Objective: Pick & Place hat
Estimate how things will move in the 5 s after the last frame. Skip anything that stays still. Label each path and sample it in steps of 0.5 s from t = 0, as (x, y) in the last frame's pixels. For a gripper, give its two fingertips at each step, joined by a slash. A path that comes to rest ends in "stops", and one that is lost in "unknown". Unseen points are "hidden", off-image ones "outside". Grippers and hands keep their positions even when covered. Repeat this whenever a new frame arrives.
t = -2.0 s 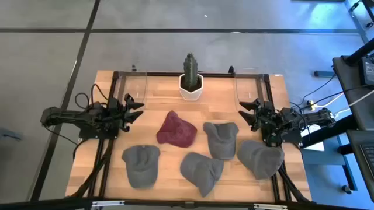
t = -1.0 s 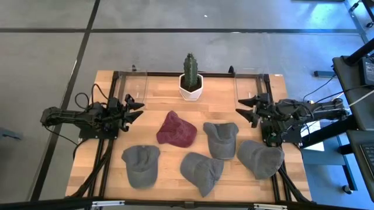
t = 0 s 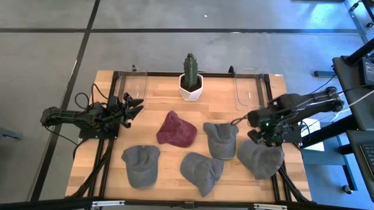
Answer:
gray baseball cap: (261, 159) (261, 159) (261, 159) (260, 158) (259, 158) (258, 160) (258, 149) (253, 140) (243, 138) (233, 135) (230, 130)
robot's left gripper: (144, 101)/(144, 106) (144, 100)/(144, 106) (143, 99)/(143, 104) (143, 97)/(143, 103) (141, 94)/(142, 98) (140, 92)/(142, 97) (140, 93)/(142, 97) (141, 93)/(142, 97) (142, 95)/(142, 98) (145, 97)/(145, 101) (147, 97)/(147, 102)
robot's right gripper: (258, 145)/(267, 140) (273, 158)/(287, 156) (272, 163)/(285, 161) (272, 170)/(284, 166) (270, 165)/(277, 163) (274, 164)/(275, 164) (268, 154)/(268, 154) (252, 123)/(252, 123) (244, 124)/(244, 123) (246, 141)/(246, 141) (242, 134)/(242, 134)

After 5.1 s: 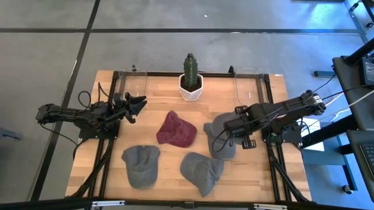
gray baseball cap: (229, 128) (226, 118) (237, 87) (247, 71) (252, 71) (254, 74) (252, 76) stops
robot's right gripper: (240, 130)/(240, 130) (240, 113)/(240, 113) (249, 75)/(249, 75) (268, 60)/(268, 60) (264, 57)/(264, 57) (256, 63)/(256, 63) (257, 67)/(256, 66) (258, 69)/(255, 63) (262, 65)/(260, 56) (219, 76)/(223, 65) (208, 125)/(204, 114)

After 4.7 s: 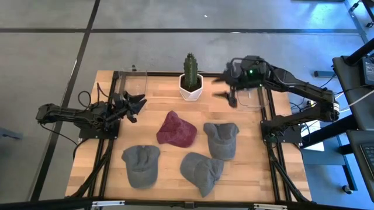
gray baseball cap: (141, 166) (141, 166) (141, 166) (141, 166) (141, 166) (141, 166) (141, 166) (140, 165) (140, 165) (148, 165) (176, 135)
robot's left gripper: (146, 96)/(147, 100) (148, 100)/(148, 105) (150, 107)/(151, 113) (136, 126)/(139, 131) (129, 133)/(135, 141) (134, 137)/(139, 147) (142, 144)/(146, 152) (139, 145)/(143, 153) (141, 148)/(142, 151) (151, 148)/(151, 149) (173, 133)/(173, 134)
robot's right gripper: (212, 96)/(211, 85) (203, 132)/(200, 121) (204, 135)/(202, 125) (210, 140)/(207, 131) (209, 140)/(207, 130) (209, 140)/(206, 130) (209, 140)/(206, 130) (209, 140)/(206, 130) (209, 140)/(206, 130) (205, 138)/(202, 128) (199, 134)/(197, 124)

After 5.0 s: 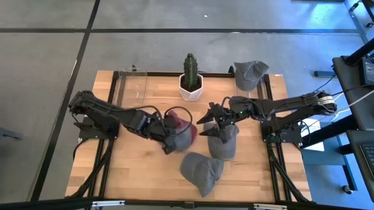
gray baseball cap: (176, 135) (188, 134) (188, 134) (188, 133) (189, 132) (190, 134) (212, 110) (252, 80) (249, 87) (241, 82) (249, 76)
robot's left gripper: (173, 133)/(173, 134) (184, 125)/(185, 126) (185, 126)/(185, 127) (186, 126)/(186, 127) (186, 126)/(186, 127) (182, 121)/(184, 127) (171, 106)/(172, 113) (165, 101)/(167, 108) (167, 99)/(168, 105) stops
robot's right gripper: (199, 134)/(197, 124) (189, 135)/(186, 123) (186, 131)/(184, 119) (186, 129)/(185, 123) (186, 126)/(186, 126) (187, 125)/(187, 125) (213, 99)/(213, 99) (255, 72)/(255, 72) (251, 74)/(251, 74) (242, 71)/(242, 70) (250, 67)/(250, 67)

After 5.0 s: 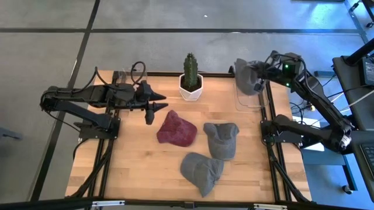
robot's left gripper: (167, 98)/(168, 104) (166, 98)/(168, 104) (166, 98)/(168, 104) (166, 97)/(168, 103) (166, 97)/(168, 103) (166, 97)/(168, 103) (166, 96)/(168, 102) (167, 106)/(170, 111) (163, 114)/(168, 117) (164, 121)/(169, 123) (161, 119)/(170, 122)
robot's right gripper: (250, 67)/(250, 67) (246, 70)/(246, 70) (246, 71)/(246, 71) (252, 72)/(252, 71) (252, 72)/(254, 67) (252, 65)/(257, 59) (229, 72)/(232, 67) (218, 111)/(217, 105) stops

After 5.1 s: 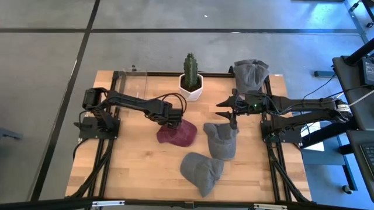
maroon baseball cap: (176, 130) (176, 130) (177, 131) (178, 131) (174, 125) (162, 108) (150, 91) (141, 83) (133, 76) (129, 76) (128, 76)
robot's left gripper: (160, 120)/(170, 123) (161, 124)/(169, 126) (162, 124)/(167, 126) (164, 125)/(165, 126) (167, 118)/(168, 119) (159, 103)/(159, 104) (146, 82)/(146, 83) (136, 63)/(136, 64) (129, 62)/(129, 63) (130, 65)/(130, 66) (131, 67)/(131, 68)

